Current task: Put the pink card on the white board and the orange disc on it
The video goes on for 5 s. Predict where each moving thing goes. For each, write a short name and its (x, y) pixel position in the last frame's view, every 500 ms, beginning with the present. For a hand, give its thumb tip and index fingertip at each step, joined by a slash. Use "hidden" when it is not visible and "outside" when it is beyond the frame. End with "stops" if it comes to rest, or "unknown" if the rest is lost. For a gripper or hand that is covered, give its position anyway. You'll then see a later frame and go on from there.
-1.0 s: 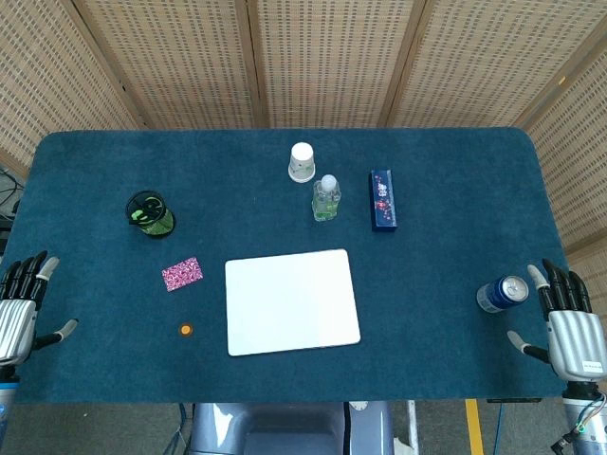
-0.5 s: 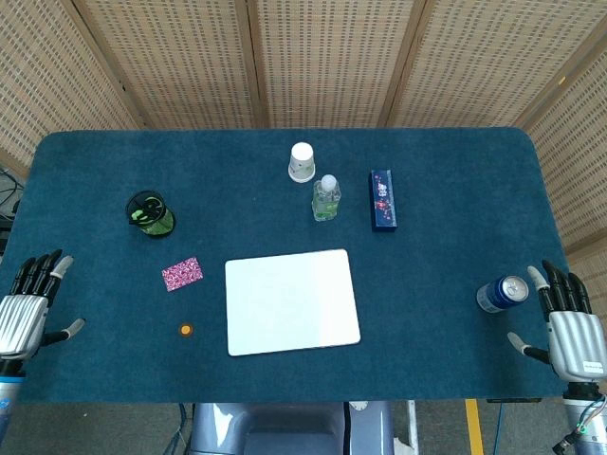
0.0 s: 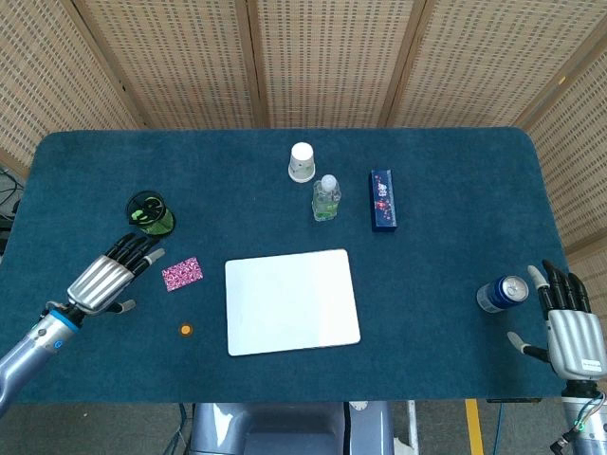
pink patterned card: (182, 274) (182, 274) (182, 274) (182, 274) (181, 277) (179, 274) (174, 274) (189, 272) (232, 279) (278, 283) (286, 283)
left robot hand: (134, 303)/(162, 251) (157, 290)/(193, 253) (159, 292)/(194, 257) (163, 290)/(197, 259) (166, 290)/(197, 261) (163, 286)/(193, 257) (164, 282)/(189, 259) (178, 280)/(204, 257) (217, 287)/(246, 263) (241, 301)/(285, 265) (209, 313)/(244, 283)

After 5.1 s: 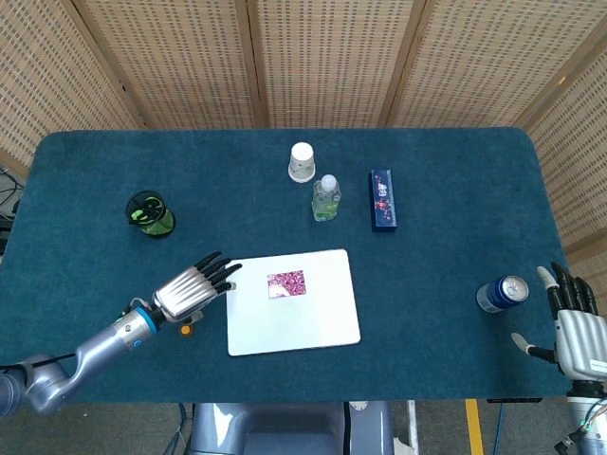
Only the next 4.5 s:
small orange disc: (186, 330) (186, 330) (185, 330) (184, 331) (185, 330) (197, 316) (241, 290) (282, 281) stops
left robot hand: (201, 316)/(233, 287) (181, 330)/(202, 311) (175, 338)/(193, 320) (176, 340)/(192, 324) (180, 337)/(193, 323) (192, 322)/(205, 309) (234, 296)/(249, 282) (276, 288)/(292, 272) (274, 289)/(303, 256) (213, 280)/(239, 227)

